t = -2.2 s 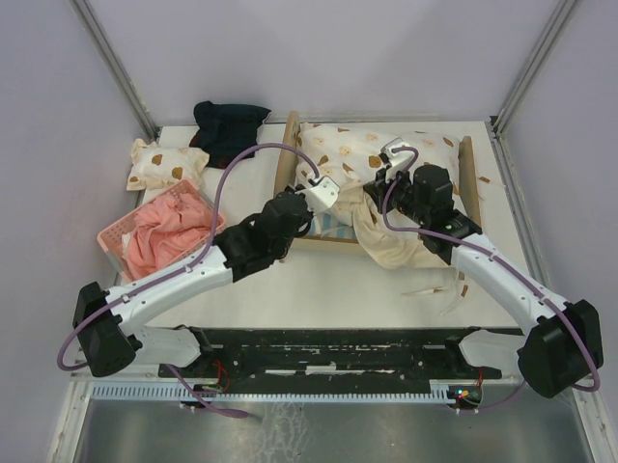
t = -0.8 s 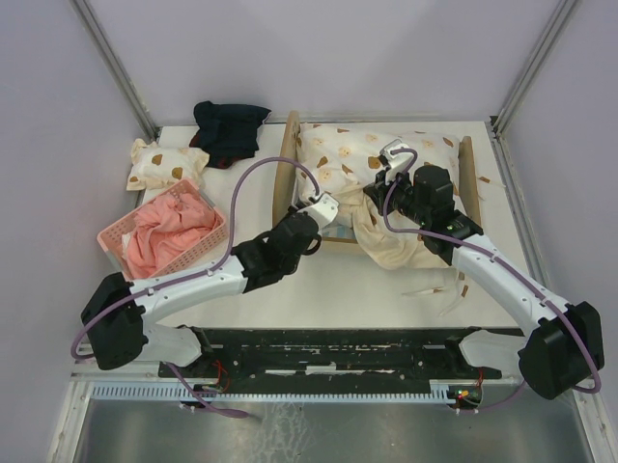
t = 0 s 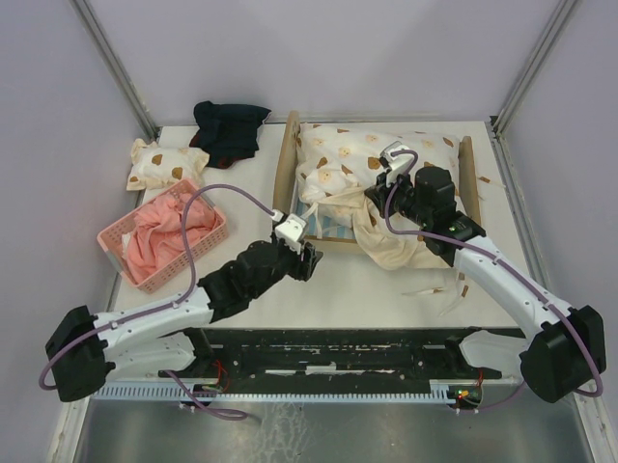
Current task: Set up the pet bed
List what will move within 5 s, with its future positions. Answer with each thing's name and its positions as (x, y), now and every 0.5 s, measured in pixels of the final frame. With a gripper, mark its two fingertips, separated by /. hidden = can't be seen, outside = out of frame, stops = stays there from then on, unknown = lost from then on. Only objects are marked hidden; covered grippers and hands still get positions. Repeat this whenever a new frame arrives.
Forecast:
robot's left gripper: (305, 241)/(322, 252) (313, 235)/(325, 242) (321, 237)/(321, 237) (327, 254)/(327, 254) (332, 272)/(332, 272) (332, 273)/(332, 273) (337, 272)/(337, 272) (301, 256)/(313, 260) (265, 240)/(279, 241) (273, 218)/(273, 218) (269, 209)/(271, 209)
robot's right gripper: (368, 190)/(368, 190) (369, 191)/(369, 191) (369, 191)/(369, 191) (369, 192)/(369, 192) (368, 194)/(368, 194) (367, 194)/(367, 194) (367, 194)/(367, 194) (368, 196)/(368, 196) (368, 199)/(368, 199) (369, 208)/(379, 200) (374, 227)/(386, 218)

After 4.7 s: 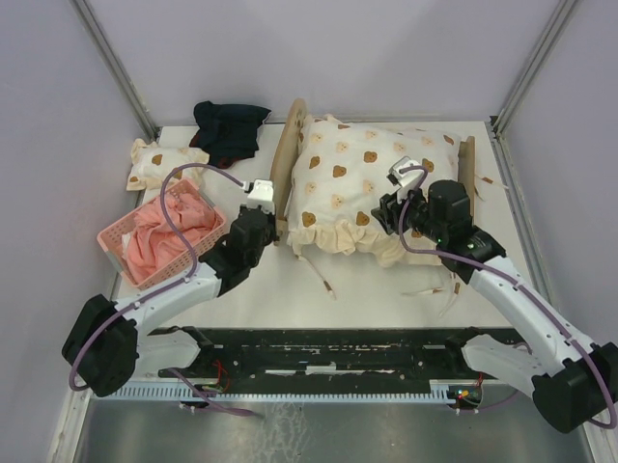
robot's left gripper: (271, 212)/(271, 212) (271, 209)/(273, 210) (276, 213)/(278, 214) (273, 220)/(275, 221) (274, 220)/(277, 221) (278, 213)/(280, 214) (279, 216)/(281, 217) (276, 227)/(278, 228) (277, 223)/(279, 224) (276, 208)/(287, 209) (257, 223)/(270, 221)
robot's right gripper: (373, 211)/(385, 201) (370, 232)/(381, 224) (331, 251)/(344, 235) (321, 240)/(327, 219) (327, 245)/(336, 224) (314, 257)/(317, 227) (302, 230)/(302, 230) (294, 215)/(294, 215) (298, 219)/(299, 216) (304, 233)/(315, 214) (312, 266)/(323, 253)

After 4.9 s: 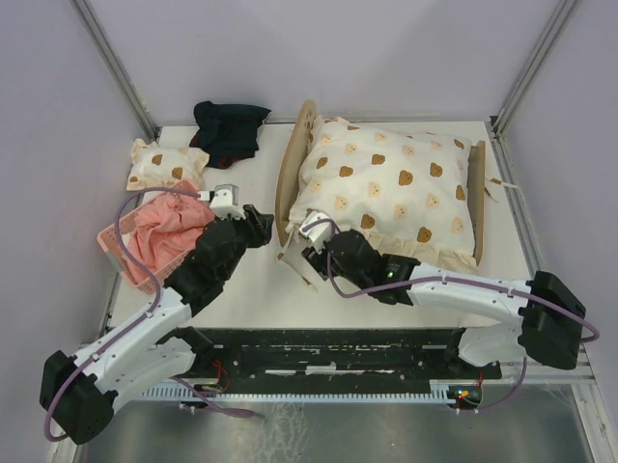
robot's left gripper: (259, 216)/(272, 215) (258, 249)/(268, 247) (268, 253)/(273, 252) (282, 259)/(289, 259) (293, 243)/(300, 245) (290, 244)/(297, 246) (290, 255)/(290, 255) (283, 271)/(283, 271) (284, 281)/(284, 281) (277, 285)/(277, 285) (275, 281)/(275, 281)
robot's right gripper: (312, 256)/(324, 243) (309, 286)/(317, 276) (315, 273)/(315, 273) (343, 228)/(343, 228) (353, 220)/(353, 220) (359, 216)/(359, 216) (361, 225)/(361, 225) (347, 232)/(347, 232) (308, 221)/(308, 221) (305, 204)/(305, 204) (274, 198)/(274, 198)

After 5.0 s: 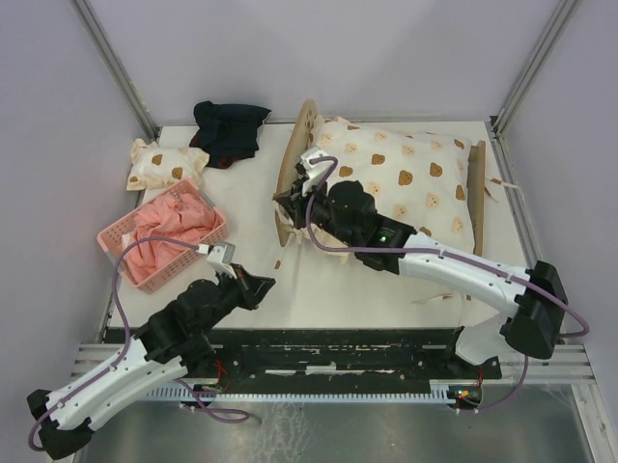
robot's left gripper: (275, 280)/(275, 280) (279, 281)/(279, 281) (273, 255)/(273, 255) (273, 229)/(273, 229) (272, 205)/(272, 205) (272, 206)/(272, 206) (272, 203)/(272, 203) (266, 217)/(266, 217) (262, 255)/(262, 255) (254, 260)/(254, 260) (253, 262)/(253, 262)
robot's right gripper: (277, 196)/(277, 196) (252, 230)/(253, 229) (295, 254)/(302, 238) (283, 286)/(277, 272) (255, 278)/(251, 265) (256, 267)/(253, 255) (252, 262)/(252, 262) (283, 282)/(283, 282) (297, 256)/(297, 256) (311, 249)/(311, 249) (308, 257)/(308, 257)

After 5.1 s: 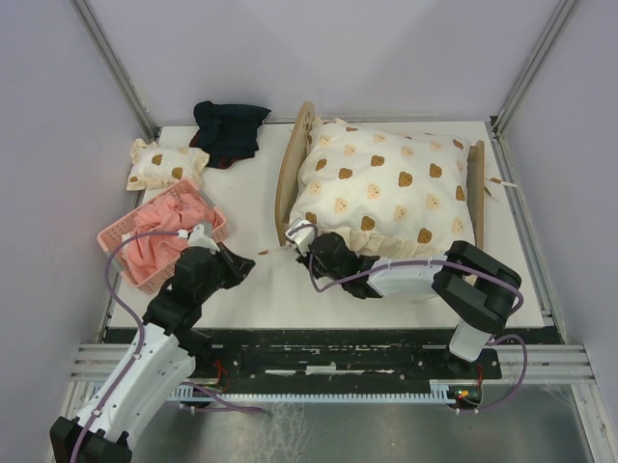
robot's left gripper: (253, 263)/(253, 263) (252, 263)/(252, 263) (252, 263)/(252, 263) (253, 264)/(253, 264) (254, 266)/(254, 266) (254, 267)/(254, 267) (254, 271)/(256, 270) (260, 261)/(266, 258) (272, 255)/(278, 252) (267, 243)/(273, 238) (268, 241)/(273, 235)
robot's right gripper: (305, 255)/(305, 255) (300, 253)/(300, 253) (305, 250)/(305, 250) (297, 246)/(297, 246) (292, 242)/(292, 242) (294, 244)/(294, 244) (290, 250)/(290, 250) (305, 247)/(305, 247) (298, 243)/(298, 243) (298, 243)/(298, 243) (293, 242)/(293, 242)

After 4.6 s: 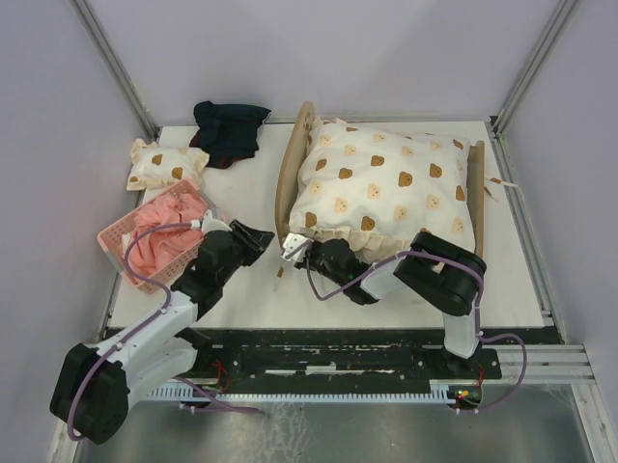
robot's left gripper: (266, 239)/(272, 234) (268, 242)/(273, 235) (267, 247)/(275, 237) (270, 245)/(276, 237) (273, 240)/(277, 234) (274, 229)/(274, 229) (274, 222)/(274, 222) (273, 221)/(273, 221) (269, 199)/(269, 199) (266, 168)/(266, 168) (272, 157)/(272, 157)
robot's right gripper: (296, 242)/(296, 242) (291, 243)/(291, 243) (287, 243)/(287, 243) (287, 244)/(287, 244) (287, 244)/(287, 244) (293, 255)/(301, 243) (279, 253)/(294, 246) (285, 263)/(293, 260) (290, 260)/(290, 260) (300, 256)/(300, 256) (305, 254)/(305, 254)

